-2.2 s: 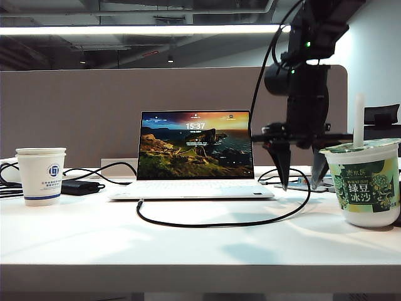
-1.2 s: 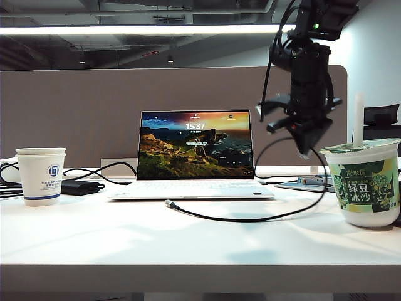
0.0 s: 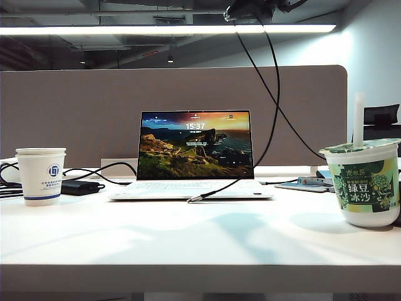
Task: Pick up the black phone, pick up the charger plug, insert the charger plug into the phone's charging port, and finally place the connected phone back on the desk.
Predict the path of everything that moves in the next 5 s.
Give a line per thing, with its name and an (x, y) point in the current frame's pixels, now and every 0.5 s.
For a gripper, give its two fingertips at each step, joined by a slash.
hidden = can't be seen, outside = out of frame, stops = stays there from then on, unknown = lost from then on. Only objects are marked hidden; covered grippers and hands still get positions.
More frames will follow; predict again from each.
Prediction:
charger plug on black cable: (196, 199) (201, 195) (212, 195) (215, 197) (191, 198) (168, 197) (172, 200) (172, 200) (172, 200) (176, 202) (189, 192)
robot's right gripper: (224, 16)/(225, 17) outside outside outside (256, 81)/(258, 82) (236, 78)/(265, 94) (187, 84)/(213, 94) (169, 176)/(186, 175) (171, 201)/(182, 198) (179, 206)/(181, 205) (197, 194)/(197, 193)

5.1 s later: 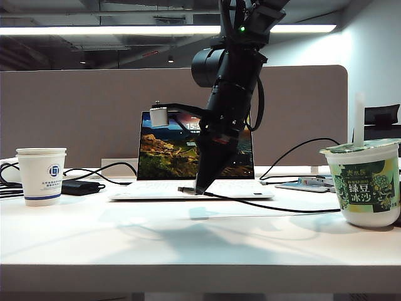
charger plug on black cable: (190, 191) (190, 209) stops
robot's right gripper: (196, 194)/(196, 193) (194, 196)/(194, 190) (192, 188)/(217, 196) (169, 200)/(185, 212) (180, 206)/(192, 216) (166, 190)/(173, 202) (179, 201)/(185, 208) (196, 200)/(203, 207) (200, 202)/(208, 209) (194, 199)/(201, 206) (189, 199)/(196, 206)

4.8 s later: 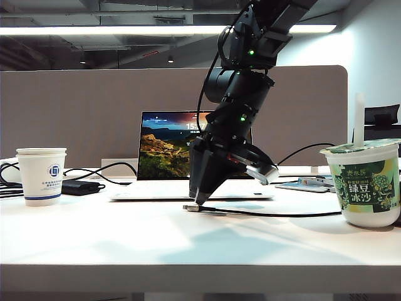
charger plug on black cable: (192, 208) (192, 208) (192, 208) (192, 208) (191, 209) (193, 196) (203, 158) (212, 120) (216, 77) hidden hidden
robot's right gripper: (191, 199)/(198, 206) (191, 201)/(198, 207) (193, 204)/(200, 210) (194, 207)/(201, 213) (191, 211)/(196, 216) (193, 213)/(194, 214) (197, 211)/(200, 212) (209, 144)/(212, 146) (208, 40)/(211, 44) outside outside

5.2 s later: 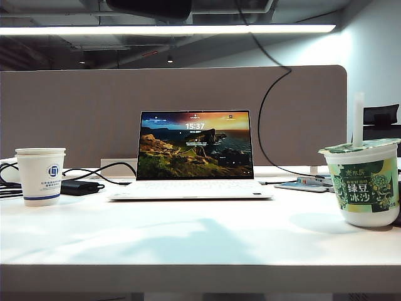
black phone: (151, 5) (159, 3) hidden hidden (167, 1) stops

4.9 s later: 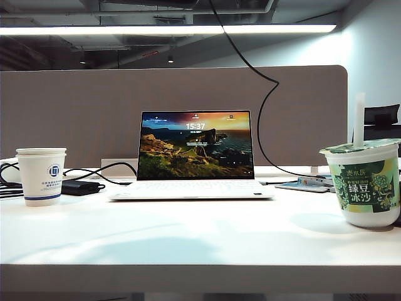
charger plug on black cable: hidden hidden hidden hidden hidden hidden hidden hidden (187, 191) (204, 202) (204, 202)
black phone: (167, 1) (164, 2) (159, 4) (160, 3) (169, 34) (180, 115) (184, 176) (183, 200) (179, 218) (180, 228) (180, 228)
robot's left gripper: outside outside outside outside outside (201, 101)/(203, 98) (202, 158)/(204, 155) (200, 184)/(203, 181) (174, 197)/(215, 162) (128, 64)/(131, 62) outside

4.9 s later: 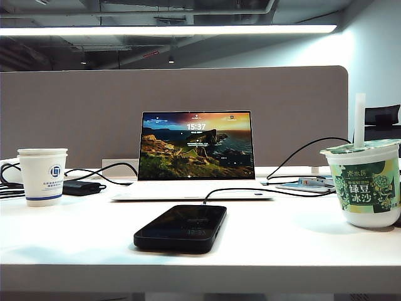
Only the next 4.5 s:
robot's left gripper: outside (15, 14)/(16, 13) (46, 42)/(47, 41) (13, 38)/(14, 38) outside outside outside stops

